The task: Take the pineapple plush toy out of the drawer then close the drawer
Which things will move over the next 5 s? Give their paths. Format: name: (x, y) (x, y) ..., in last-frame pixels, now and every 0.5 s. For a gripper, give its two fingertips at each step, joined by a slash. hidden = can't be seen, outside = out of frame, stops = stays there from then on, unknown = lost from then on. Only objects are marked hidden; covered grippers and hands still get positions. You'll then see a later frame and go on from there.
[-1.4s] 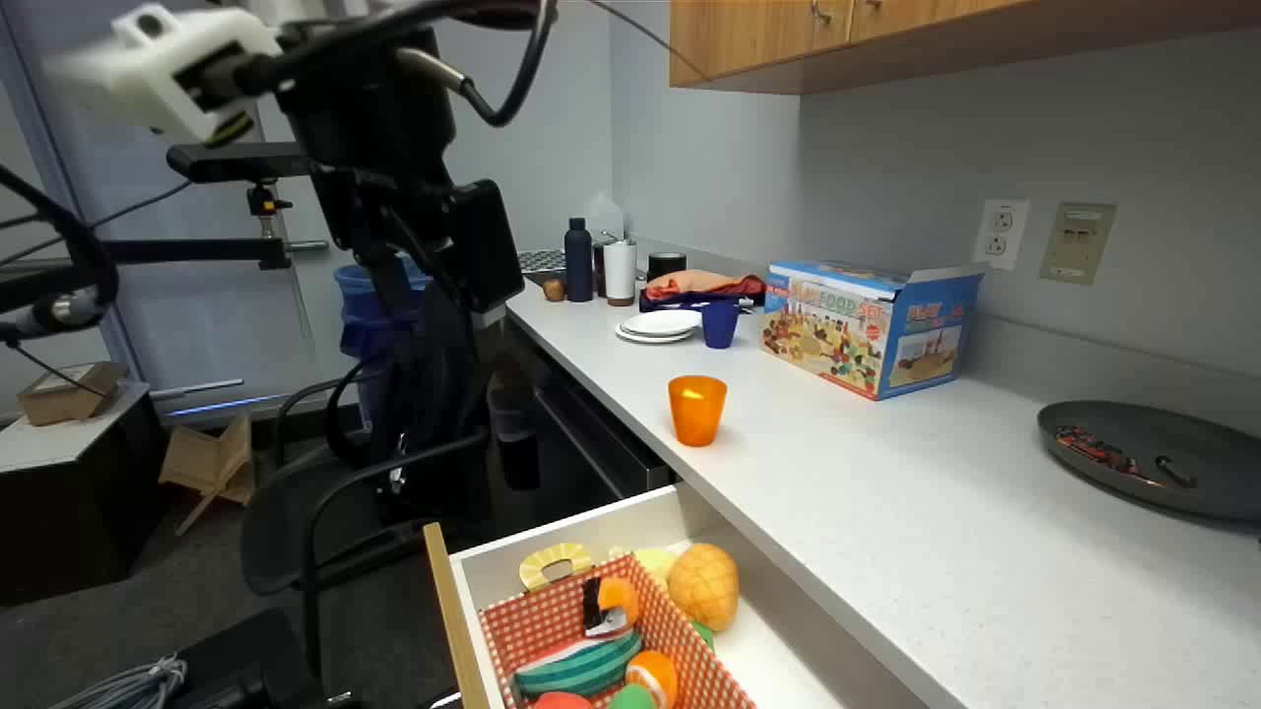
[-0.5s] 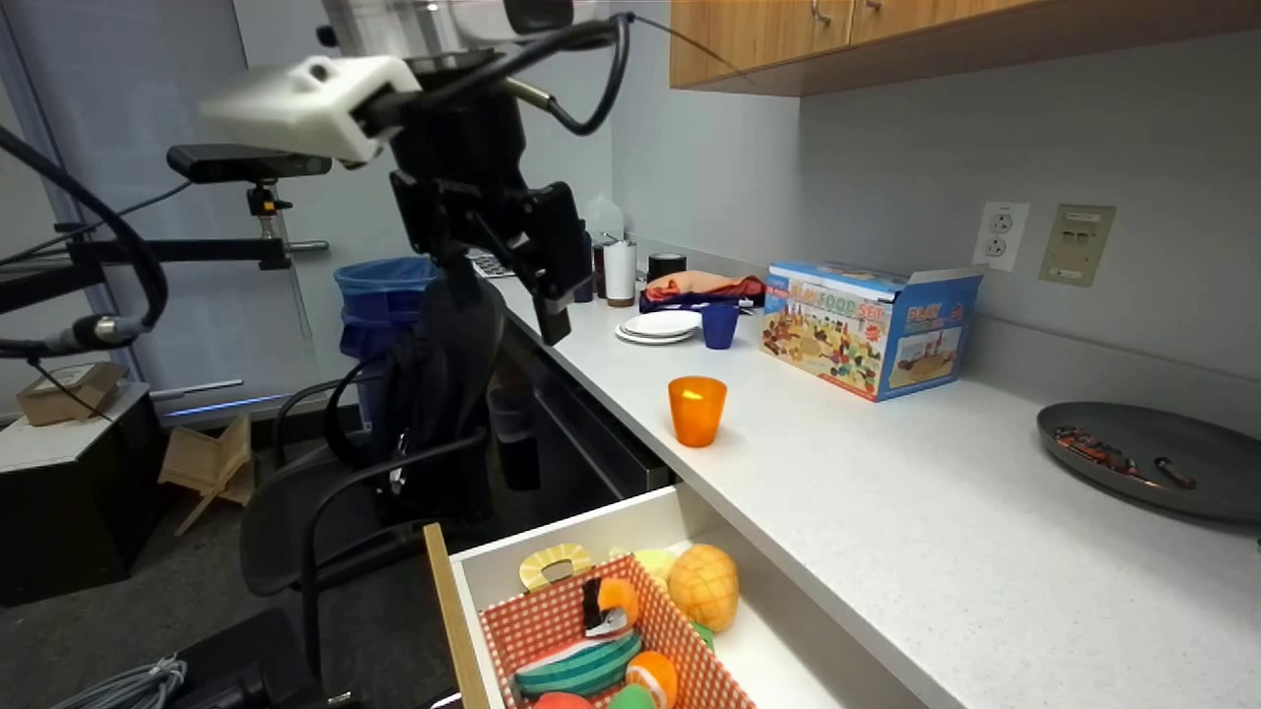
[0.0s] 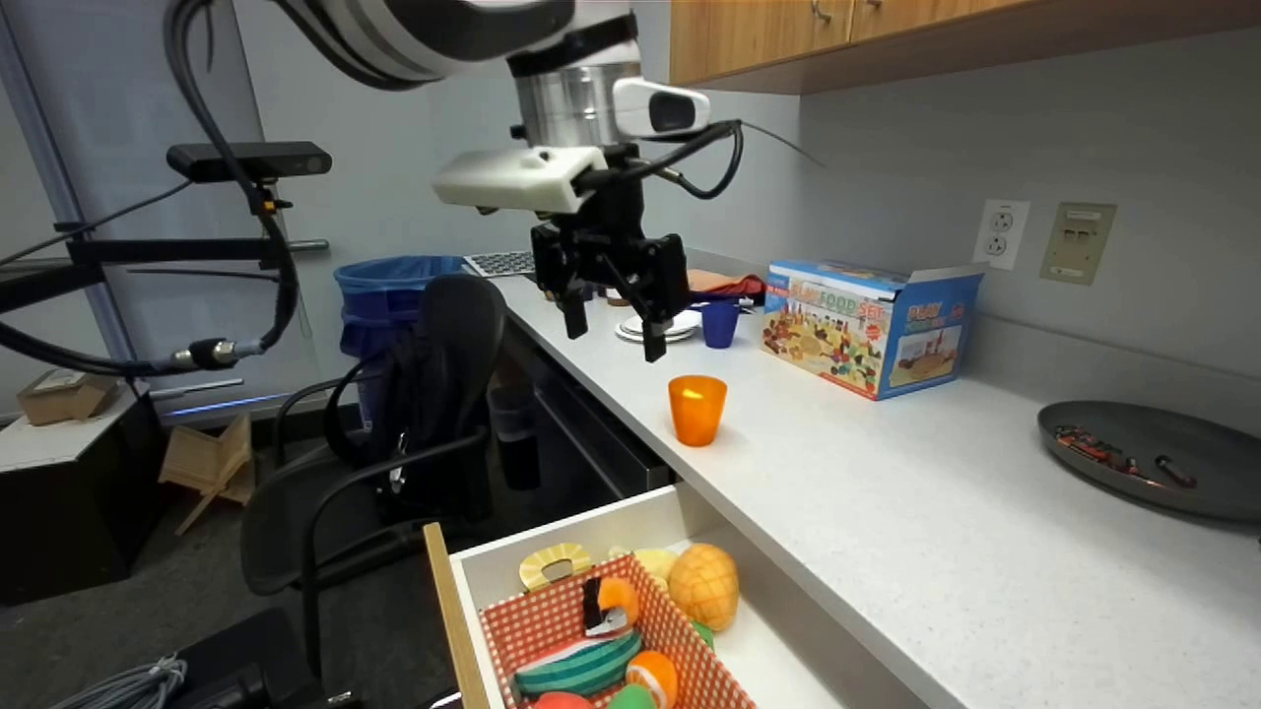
pineapple plush toy: (701, 595) (701, 595) (701, 595) (701, 595) (701, 595) (701, 595) (701, 595) (701, 595) (701, 597) (699, 591) (700, 558)
gripper: (655, 355)/(582, 336) (769, 416)/(698, 400) (798, 438)/(730, 421) (785, 461)/(717, 440) (740, 529)/(674, 497) (722, 571)/(659, 536) (728, 591)/(667, 557) (714, 593)/(674, 571) (704, 590)/(694, 584) (698, 580)/(688, 575) (704, 532)/(694, 528)

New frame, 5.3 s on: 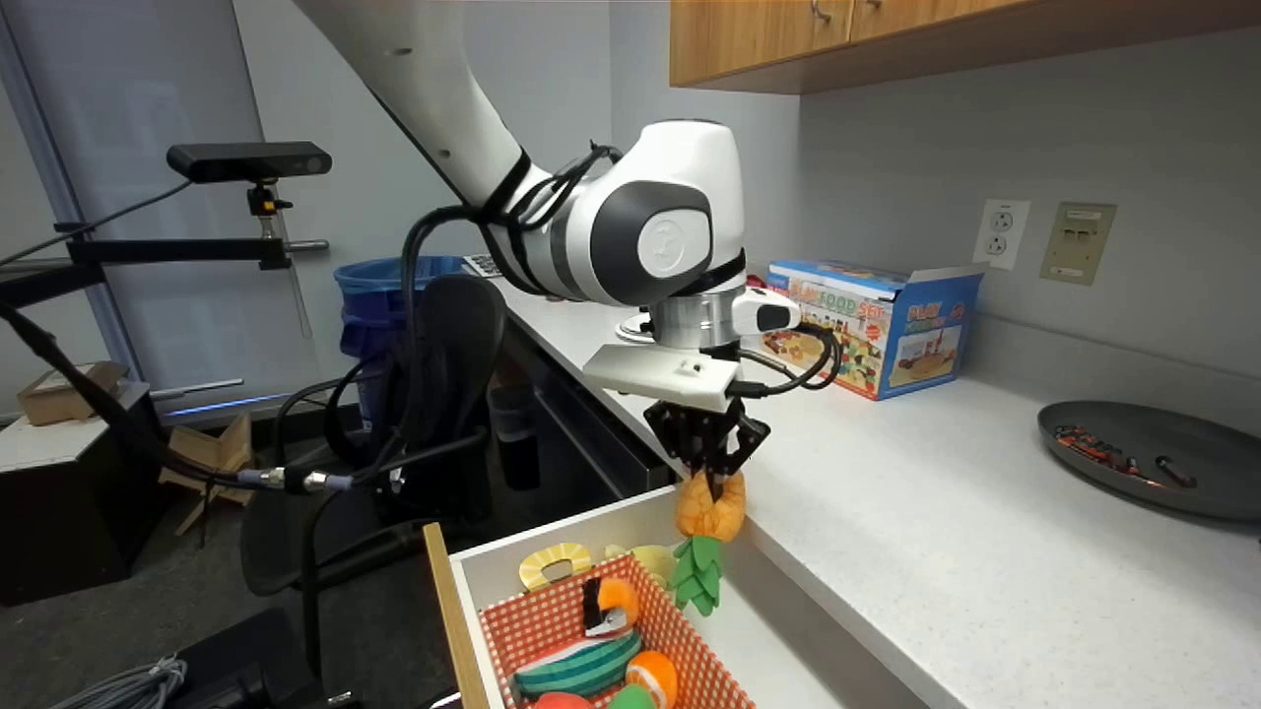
pineapple plush toy: (705, 534) (770, 451) (830, 432) (834, 443) stops
gripper: (715, 499)/(704, 495) (771, 409)/(760, 406) (831, 396)/(822, 392) (834, 428)/(826, 424) (823, 439)/(793, 427) (847, 425)/(786, 409) (829, 421)/(762, 407) (794, 479)/(724, 455) (731, 566)/(662, 521) (642, 630)/(580, 569) (578, 686)/(522, 616)

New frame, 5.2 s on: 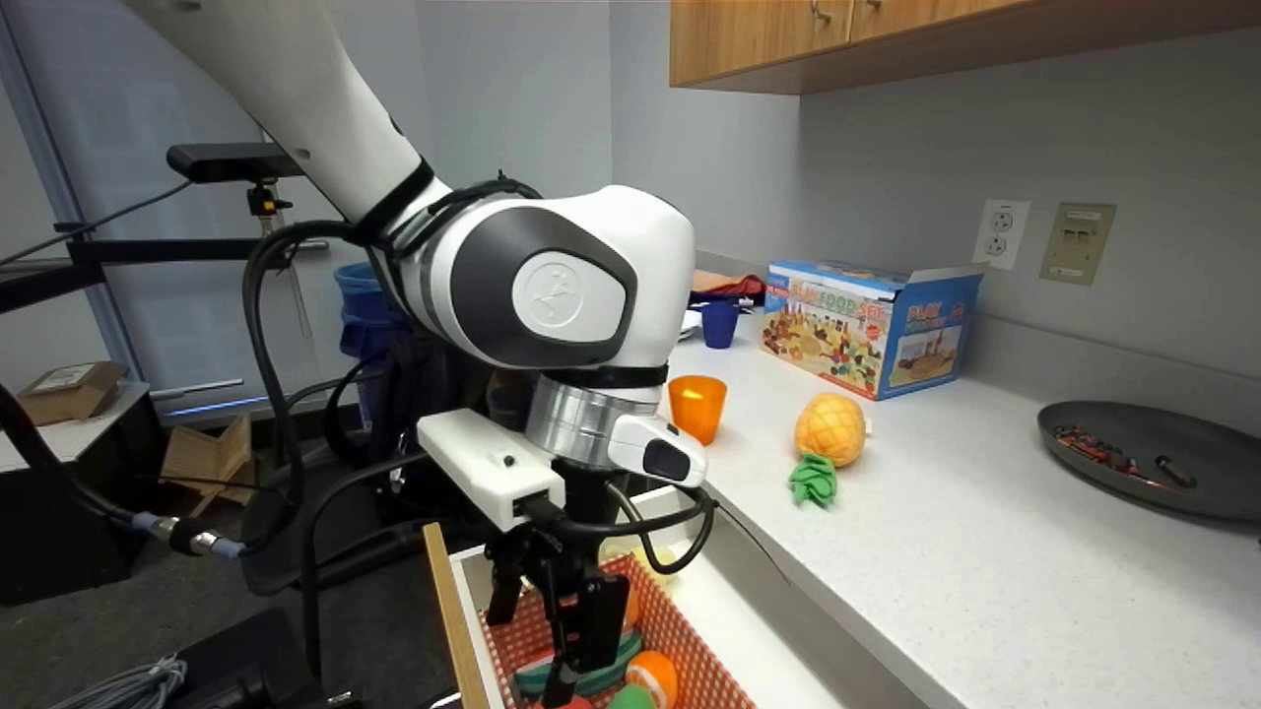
white drawer with wooden front: (646, 618) (646, 618) (646, 618) (649, 618) (662, 619) (690, 619) (717, 620) (735, 621) (751, 622) (757, 623) (763, 624)
gripper: (558, 699)/(504, 626) outside/(465, 648) outside/(438, 679) outside/(425, 700) outside/(447, 688) outside/(540, 656) (686, 691)/(634, 620) (740, 644)/(684, 586) (748, 607)/(694, 558) (751, 598)/(701, 550) (767, 591)/(718, 545)

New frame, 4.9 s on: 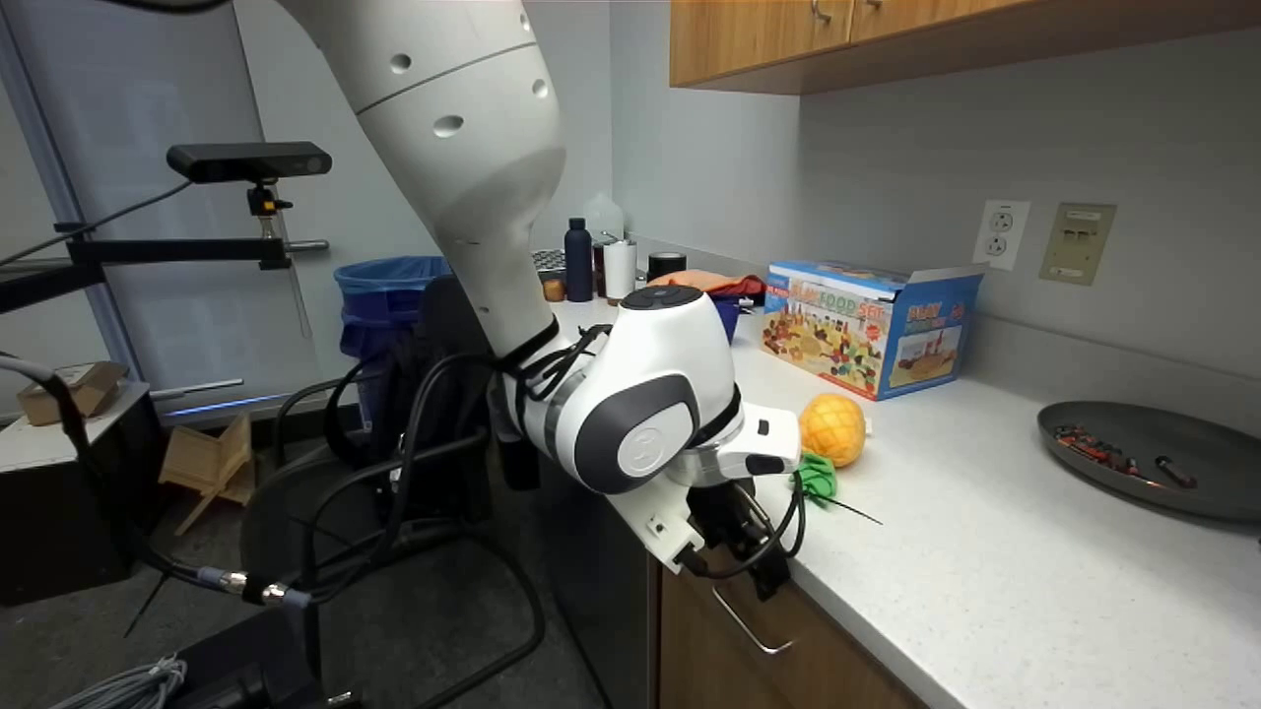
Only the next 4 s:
gripper: (764, 592)/(715, 545) (772, 594)/(722, 548) (770, 584)/(718, 538) (749, 544)/(692, 503) (734, 510)/(674, 469) (709, 514)/(647, 473) (696, 522)/(633, 480) stops

